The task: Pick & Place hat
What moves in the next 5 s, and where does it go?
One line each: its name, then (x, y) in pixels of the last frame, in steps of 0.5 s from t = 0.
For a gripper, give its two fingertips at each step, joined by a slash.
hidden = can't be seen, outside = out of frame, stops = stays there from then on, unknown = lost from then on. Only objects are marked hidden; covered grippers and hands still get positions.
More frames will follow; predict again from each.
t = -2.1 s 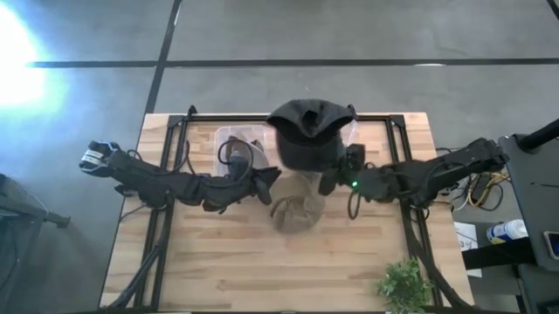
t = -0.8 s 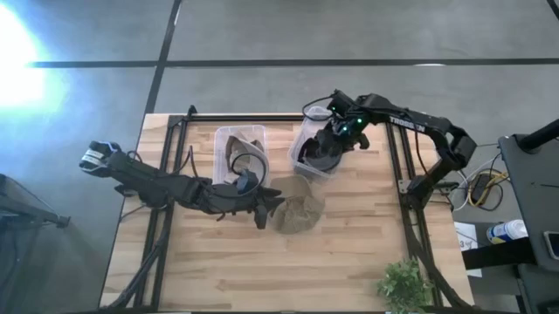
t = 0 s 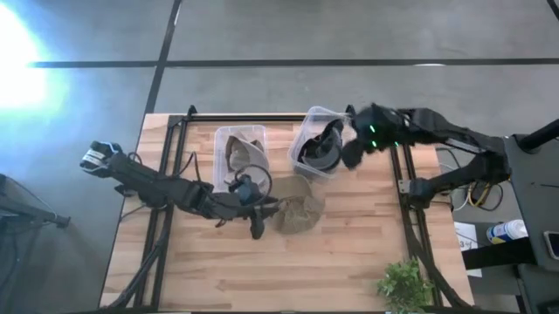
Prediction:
brown cap: (296, 204) (296, 204) (295, 210) (293, 239) (303, 266) (302, 267) (300, 269) (298, 248) (278, 213) (245, 167) (238, 150)
robot's left gripper: (276, 200)/(279, 207) (288, 222)/(290, 230) (293, 217)/(296, 224) (289, 262)/(292, 269) (290, 257)/(293, 264) (277, 257)/(280, 264) (283, 254)/(286, 260) (288, 247)/(291, 253) (239, 193)/(244, 201) (221, 188)/(228, 195) (220, 177)/(227, 184)
robot's right gripper: (339, 151)/(347, 145) (340, 216)/(347, 206) (333, 235)/(341, 228) (330, 238)/(337, 232) (326, 249)/(332, 243) (319, 251)/(325, 247) (307, 261)/(312, 257) (306, 244)/(306, 244) (304, 182)/(304, 182) (262, 137)/(262, 137) (264, 152)/(265, 152)

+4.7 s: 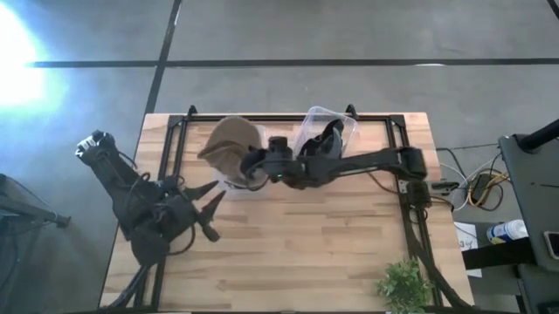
brown cap: (232, 149) (243, 150) (245, 156) (243, 164) (243, 168) (247, 171) stops
clear plastic bin: (242, 161) (249, 160) (248, 165) (248, 169) (249, 171) stops
light beige cap: (245, 162) (251, 162) (252, 167) (252, 172) (252, 173) stops
robot's left gripper: (217, 183)/(224, 191) (222, 173)/(229, 179) (231, 164)/(237, 169) (235, 163)/(241, 167) (241, 163)/(246, 168) (237, 157)/(242, 163) (229, 149)/(234, 154) (240, 156)/(244, 161) (236, 166)/(238, 172) (210, 167)/(209, 172) (194, 169)/(192, 176)
robot's right gripper: (251, 145)/(251, 145) (266, 151)/(268, 151) (263, 157)/(265, 156) (256, 174)/(258, 172) (258, 180)/(260, 179) (263, 185)/(265, 182) (263, 186)/(266, 181) (273, 185)/(275, 180) (289, 180)/(291, 175) (330, 175)/(331, 173) (346, 174)/(347, 172)

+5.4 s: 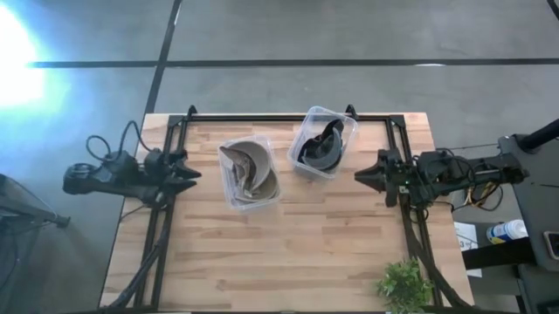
robot's left gripper: (208, 178)/(205, 184) (215, 174)/(213, 180) (214, 173)/(213, 179) (219, 180)/(219, 188) (221, 187)/(220, 194) (221, 178)/(221, 184) stops
robot's right gripper: (354, 178)/(354, 176) (354, 184)/(353, 181) (350, 188)/(350, 186) (349, 194)/(349, 191) (349, 197)/(350, 195) (350, 199)/(350, 196) (350, 198)/(350, 196) (350, 192)/(351, 189) (354, 192)/(354, 189) (351, 192)/(351, 188) (348, 195)/(348, 191)

